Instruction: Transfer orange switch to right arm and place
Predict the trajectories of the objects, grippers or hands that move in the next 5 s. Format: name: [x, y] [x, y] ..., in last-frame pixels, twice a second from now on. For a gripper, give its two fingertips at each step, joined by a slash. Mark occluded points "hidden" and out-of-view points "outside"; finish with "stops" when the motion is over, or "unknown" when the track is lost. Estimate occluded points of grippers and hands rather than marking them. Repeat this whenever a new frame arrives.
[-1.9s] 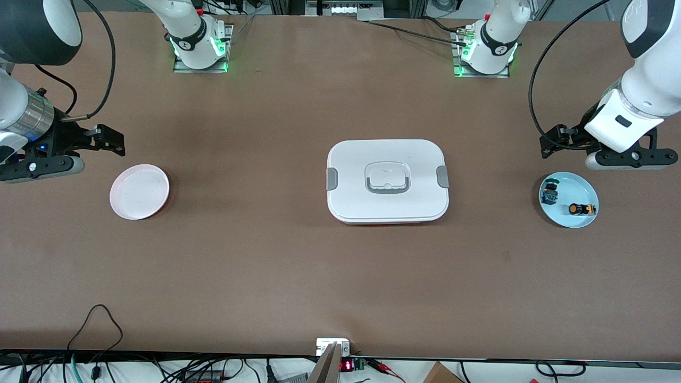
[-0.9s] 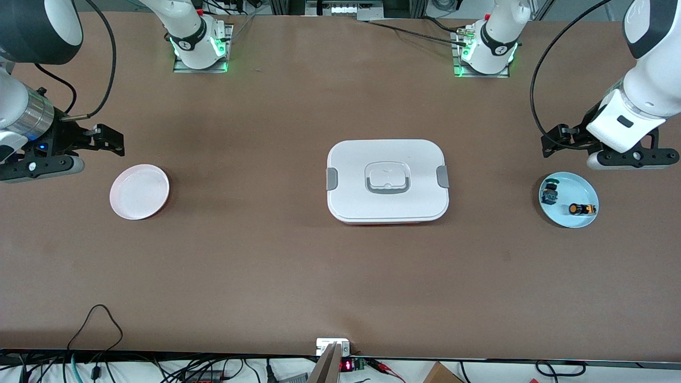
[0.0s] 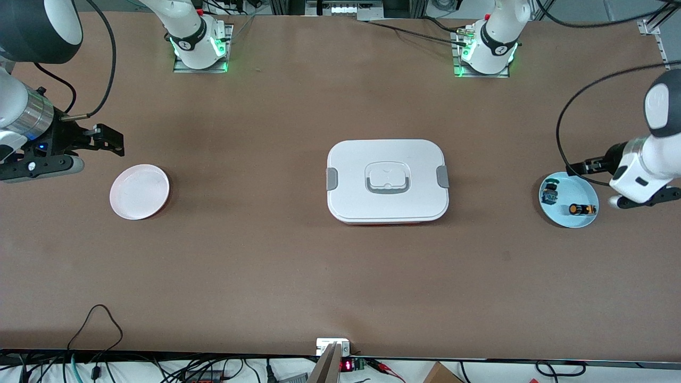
orange and black switch: [582, 210] [582, 210] [582, 210] [582, 210] [582, 210] [581, 210] [580, 206] [586, 201] [564, 190] [518, 175] [472, 160]
robot's left gripper: [567, 169]/[602, 162] [587, 200]/[621, 198] [588, 216]/[619, 214] [577, 216]/[605, 214] [574, 214]/[601, 211] [571, 214]/[594, 211] [571, 209]/[591, 207] [579, 199]/[597, 198] [579, 184]/[599, 186] [550, 158]/[570, 168] [467, 148]/[476, 167]

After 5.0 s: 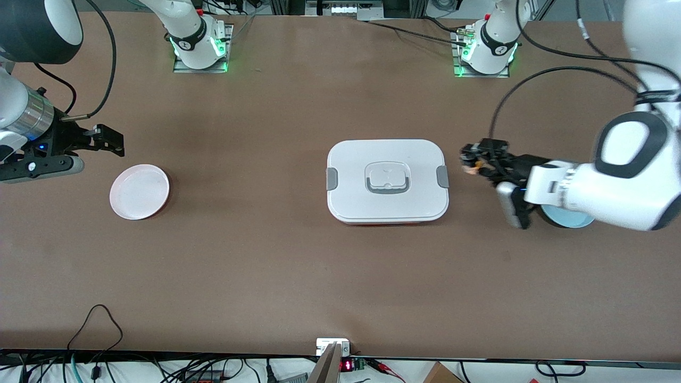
orange and black switch: [471, 160] [395, 164] [357, 165] [342, 168] stops
robot's left gripper: [464, 148]/[473, 168] [390, 146]/[390, 173] [343, 145]/[340, 175] [342, 150]/[339, 180] stops
robot's right gripper: [78, 160]/[120, 153] [78, 160]/[120, 153] [98, 171]/[138, 163] [201, 172]/[221, 155] [284, 178]/[281, 168] [329, 174]/[318, 165] [338, 168]/[326, 162] [351, 167]/[340, 161] [352, 167]/[344, 163] stops

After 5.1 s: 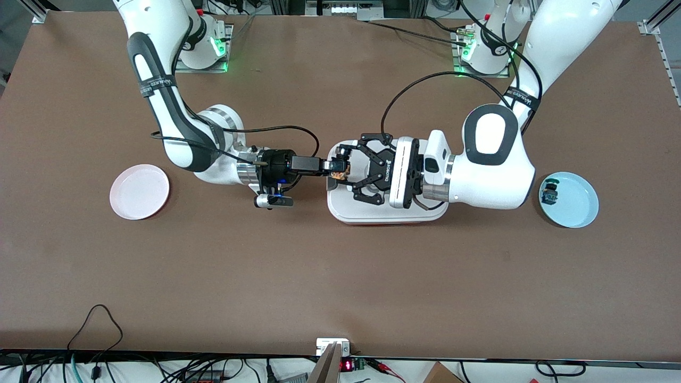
orange and black switch: [338, 167] [337, 167] [327, 171] [282, 176] [225, 169] [159, 168] [136, 177] [150, 181] [155, 184] stops
robot's left gripper: [340, 148]/[337, 179] [340, 148]/[336, 180] [344, 144]/[339, 185] [384, 148]/[379, 188] [415, 143]/[415, 180] [467, 139]/[479, 172] [515, 142]/[548, 168] [541, 146]/[583, 153] [555, 151]/[596, 150] stops
robot's right gripper: [350, 167]/[345, 166] [349, 168]/[344, 166] [337, 175]/[333, 173] [292, 180]/[288, 177] [231, 173]/[234, 168] [160, 172]/[169, 167] [128, 185]/[140, 182] [142, 190]/[153, 188] [148, 193]/[159, 191] [146, 192]/[156, 189] [140, 194]/[159, 190]

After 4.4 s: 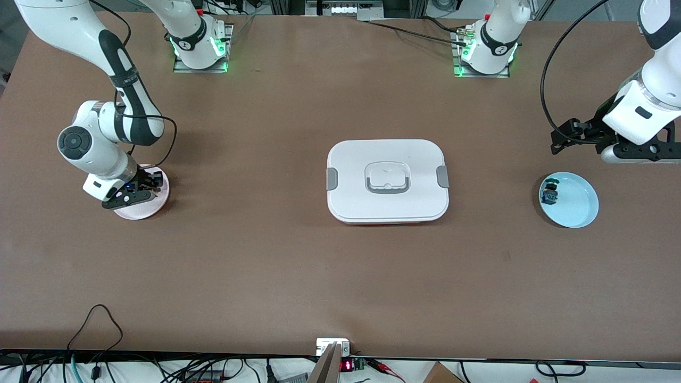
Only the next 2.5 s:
robot's right gripper: [146, 192]/[156, 189] [144, 193]/[159, 190] [117, 189]/[149, 180] [73, 162]/[114, 154] [79, 144]/[119, 136] [83, 137]/[123, 129]

